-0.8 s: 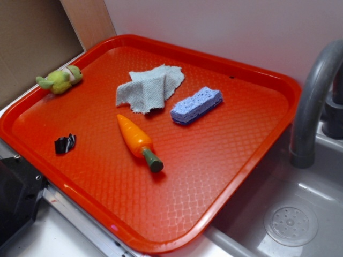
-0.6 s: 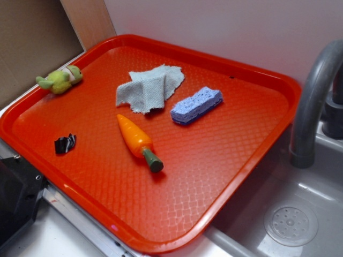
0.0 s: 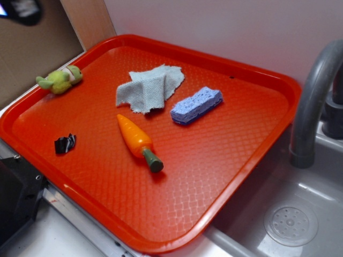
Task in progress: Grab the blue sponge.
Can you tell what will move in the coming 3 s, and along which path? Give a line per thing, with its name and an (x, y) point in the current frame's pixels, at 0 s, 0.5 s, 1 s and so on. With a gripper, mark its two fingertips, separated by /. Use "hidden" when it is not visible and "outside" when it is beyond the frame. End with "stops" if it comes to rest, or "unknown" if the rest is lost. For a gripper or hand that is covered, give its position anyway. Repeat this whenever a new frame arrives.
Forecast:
blue sponge: (197, 106) (197, 106) (197, 106) (197, 106) (204, 108) (197, 105) (152, 61)
black gripper: (0, 18)/(26, 24) (80, 33)/(108, 38) (131, 65)/(163, 79) (160, 86)/(192, 104) (179, 107)/(205, 125) (177, 112)/(198, 129) (130, 70)/(150, 85)

